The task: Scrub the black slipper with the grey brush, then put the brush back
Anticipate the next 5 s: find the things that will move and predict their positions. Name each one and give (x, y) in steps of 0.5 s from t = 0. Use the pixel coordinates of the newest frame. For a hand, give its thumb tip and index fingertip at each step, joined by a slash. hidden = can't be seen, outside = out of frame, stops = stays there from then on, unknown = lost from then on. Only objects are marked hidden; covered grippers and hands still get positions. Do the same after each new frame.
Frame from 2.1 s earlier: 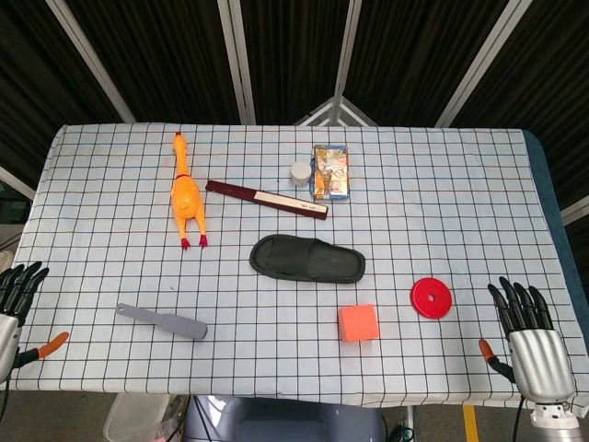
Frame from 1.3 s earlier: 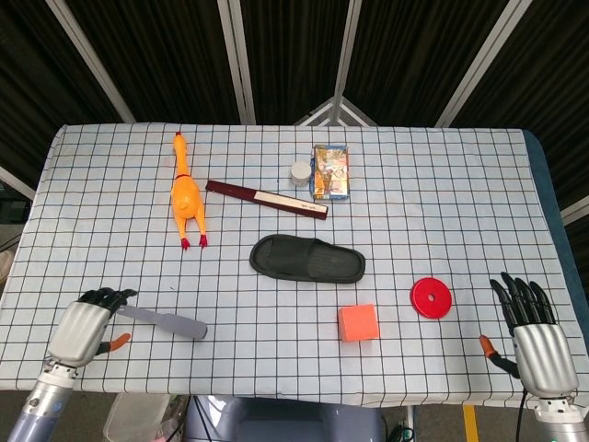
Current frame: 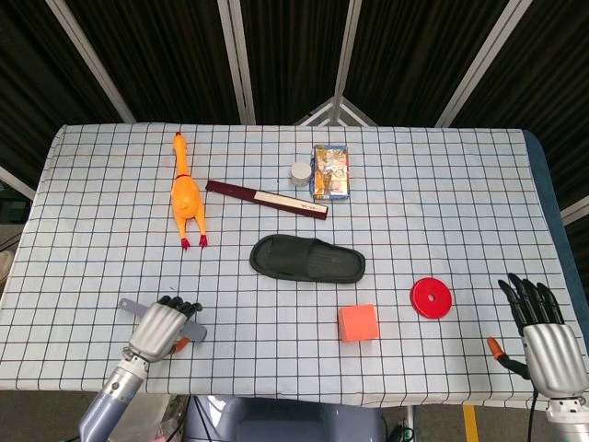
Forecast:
grey brush: (164, 320) (161, 326) (160, 324) (162, 313) (172, 274) (200, 241) (218, 241) (226, 242) (229, 242) (241, 246) (259, 242)
left robot hand: (188, 339)/(201, 308) (190, 338)/(200, 310) (190, 335)/(196, 314) (189, 322)/(191, 306) (199, 285)/(202, 268) (226, 251)/(228, 235) (247, 251)/(249, 235) (255, 252)/(257, 237) (257, 252)/(259, 237) (269, 257)/(273, 241) (286, 253)/(290, 239)
right robot hand: (490, 339)/(500, 281) (489, 340)/(498, 282) (490, 340)/(499, 282) (478, 341)/(482, 285) (411, 319)/(387, 280) (337, 298)/(316, 282) (321, 302)/(295, 287) (310, 292)/(284, 282) (308, 283)/(284, 274) (312, 284)/(291, 274) (311, 286)/(289, 277)

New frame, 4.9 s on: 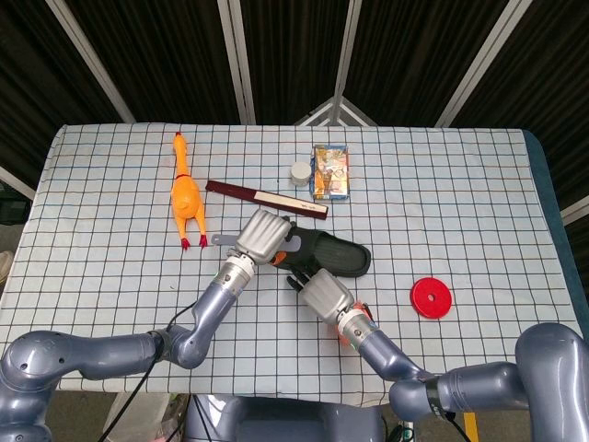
grey brush: (257, 242) (267, 242) (253, 244) (247, 240) (268, 243) (277, 244) (257, 240) (265, 245) (283, 249) (277, 250) (264, 264)
black slipper: (313, 251) (314, 251) (313, 251) (313, 251) (315, 252) (320, 253) (320, 253) (325, 257) (334, 261) stops
left robot hand: (284, 253)/(288, 239) (294, 253)/(297, 239) (281, 255)/(284, 240) (275, 250)/(278, 237) (296, 254)/(298, 241) (303, 255)/(306, 241) (284, 251)/(287, 237) (294, 255)/(297, 242) (312, 259)/(315, 246) (304, 260)/(304, 249) (289, 273)/(287, 264)
right robot hand: (310, 286)/(288, 277) (314, 285)/(293, 275) (313, 285)/(292, 275) (312, 286)/(290, 277) (314, 283)/(293, 274) (316, 283)/(294, 275) (316, 283)/(294, 275) (318, 284)/(297, 275) (324, 284)/(303, 275) (326, 284)/(305, 275) (336, 289)/(313, 271)

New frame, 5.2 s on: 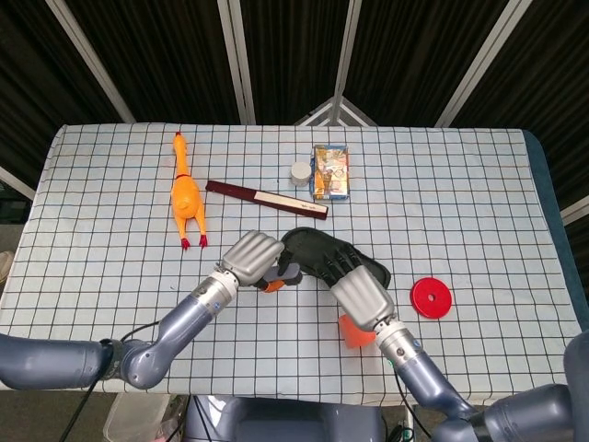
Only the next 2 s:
grey brush: (260, 272) (198, 309) (177, 298) stops
left robot hand: (283, 283)/(281, 274) (227, 323)/(229, 313) (205, 317)/(217, 300) (201, 314)/(223, 288) (183, 325)/(204, 276)
right robot hand: (342, 293)/(318, 269) (425, 299)/(403, 251) (462, 297)/(445, 253) (478, 294)/(463, 251) (501, 301)/(493, 256)

